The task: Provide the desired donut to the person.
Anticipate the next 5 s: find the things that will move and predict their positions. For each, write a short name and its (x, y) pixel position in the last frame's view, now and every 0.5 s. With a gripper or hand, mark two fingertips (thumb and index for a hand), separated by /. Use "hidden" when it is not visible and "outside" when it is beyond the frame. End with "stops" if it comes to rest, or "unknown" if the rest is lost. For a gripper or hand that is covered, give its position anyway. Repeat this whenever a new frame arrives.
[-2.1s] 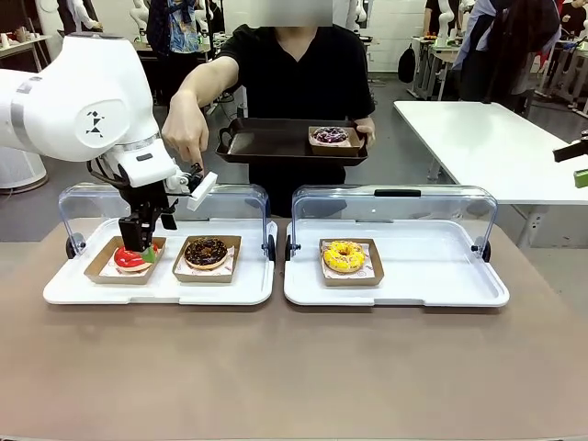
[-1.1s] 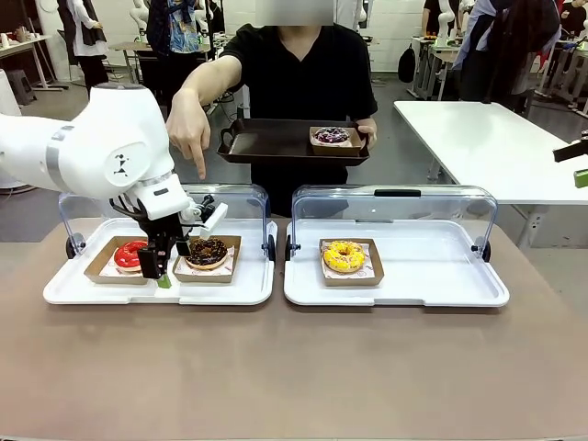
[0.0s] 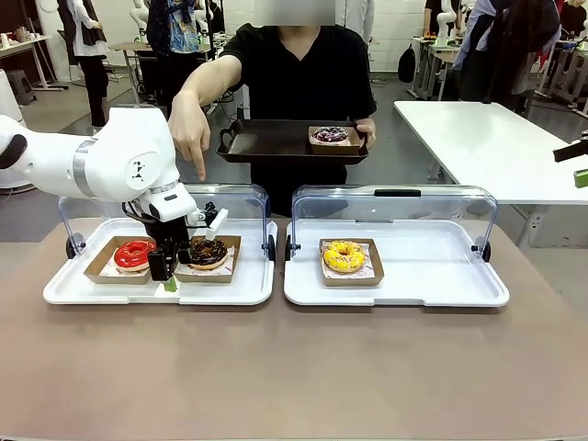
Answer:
chocolate donut in paper box: (208, 258) (208, 258) (208, 258) (207, 258) (206, 260) (207, 261) (187, 265) (161, 238) (147, 187) (146, 175) (147, 175)
purple and white donut in paper box: (334, 140) (334, 139) (333, 138) (333, 139) (333, 138) (334, 136) (337, 137) (335, 139) (335, 139) (335, 147) (335, 158)
dark serving tray with handles: (293, 141) (293, 140) (293, 140) (292, 141) (292, 140) (294, 139) (296, 140) (294, 142) (293, 142) (291, 150) (288, 160)
hand on the left: (206, 150)/(203, 180) (207, 148)/(204, 178) (207, 149)/(204, 179) (207, 151)/(204, 181) (207, 149)/(204, 180) (203, 138)/(200, 165) (206, 121)/(200, 135) (225, 122)/(216, 138) (230, 130)/(220, 143) (222, 138)/(211, 148) (213, 145)/(200, 154)
hand on the right: (357, 127)/(369, 143) (357, 126)/(368, 142) (357, 126)/(368, 143) (356, 127)/(368, 143) (356, 125)/(368, 142) (357, 124)/(370, 141) (359, 126)/(372, 142) (356, 127)/(370, 143) (356, 126)/(369, 141) (360, 133)/(370, 148) (365, 142)/(373, 157)
robot's left gripper: (172, 291)/(187, 266) (172, 293)/(187, 268) (175, 295)/(186, 275) (179, 287)/(182, 282) (180, 286)/(182, 282) (181, 281)/(181, 281) (159, 284)/(159, 283) (119, 258)/(120, 257) (101, 199)/(101, 199) (104, 196)/(105, 195) (104, 195)/(105, 195)

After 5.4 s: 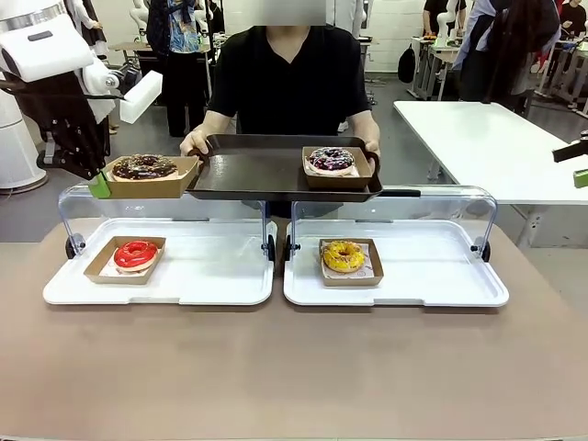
chocolate donut in paper box: (148, 175) (176, 151) (204, 127) (233, 136) (236, 150) (236, 157) (232, 162) (228, 163) (227, 161) (227, 154) (236, 142)
purple and white donut in paper box: (335, 166) (334, 166) (332, 166) (332, 165) (330, 165) (329, 166) (327, 167) (324, 166) (323, 164) (322, 158) (324, 144)
dark serving tray with handles: (286, 168) (282, 169) (279, 169) (278, 169) (277, 169) (277, 170) (273, 171) (271, 171) (269, 168) (269, 162) (274, 149)
hand on the left: (206, 151)/(191, 159) (204, 151)/(191, 162) (202, 151)/(191, 166) (200, 152)/(190, 166) (198, 151)/(189, 167) (197, 153)/(188, 169) (194, 155)/(186, 171) (191, 155)/(184, 170) (190, 153)/(182, 168) (193, 146)/(184, 161) (204, 134)/(194, 147)
hand on the right: (368, 149)/(375, 164) (367, 148)/(374, 164) (366, 148)/(372, 164) (365, 148)/(372, 164) (363, 148)/(370, 164) (361, 149)/(368, 165) (359, 150)/(366, 165) (356, 149)/(363, 165) (354, 147)/(361, 163) (353, 143)/(360, 158) (352, 132)/(360, 145)
robot's left gripper: (104, 195)/(105, 195) (109, 193)/(109, 192) (164, 141)/(164, 140) (206, 147)/(206, 147) (210, 160)/(211, 159) (207, 171)/(216, 156) (204, 169)/(216, 151) (203, 168)/(216, 150) (196, 166)/(210, 147) (114, 197)/(138, 169) (78, 222)/(107, 189)

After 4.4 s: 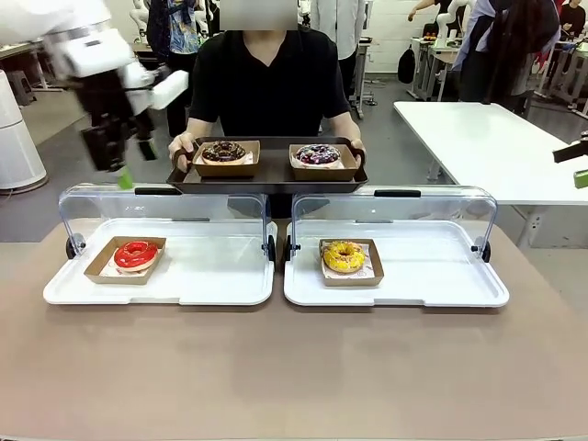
chocolate donut in paper box: (226, 157) (233, 143) (244, 136) (290, 138) (352, 134) (404, 129) (438, 132) (470, 142) (497, 153) (512, 160) (516, 162)
purple and white donut in paper box: (322, 161) (323, 146) (326, 138) (362, 134) (404, 123) (424, 114) (436, 115) (458, 125) (479, 134) (493, 140) (497, 142)
dark serving tray with handles: (268, 165) (272, 151) (280, 142) (322, 142) (375, 133) (410, 126) (440, 125) (466, 137) (491, 147) (506, 154) (509, 156)
hand on the left: (191, 149)/(182, 164) (201, 135)/(191, 148) (214, 130)/(205, 141) (252, 135)/(249, 148) (319, 135)/(325, 146) (383, 134)/(394, 143) (431, 138)/(434, 146) (470, 152)/(468, 160) (503, 164)/(499, 173) (518, 171)/(518, 180) (521, 173)/(521, 183)
hand on the right: (354, 145)/(360, 161) (352, 133)/(360, 147) (351, 126)/(359, 139) (370, 120)/(381, 129) (388, 107)/(400, 110) (398, 101)/(411, 101) (402, 105)/(416, 105) (421, 116)/(435, 117) (441, 125)/(454, 127) (455, 130)/(468, 132) (459, 132)/(472, 135)
robot's left gripper: (133, 186)/(156, 160) (78, 221)/(107, 189) (82, 220)/(111, 188) (79, 215)/(105, 183) (1, 180)/(32, 152) outside stops

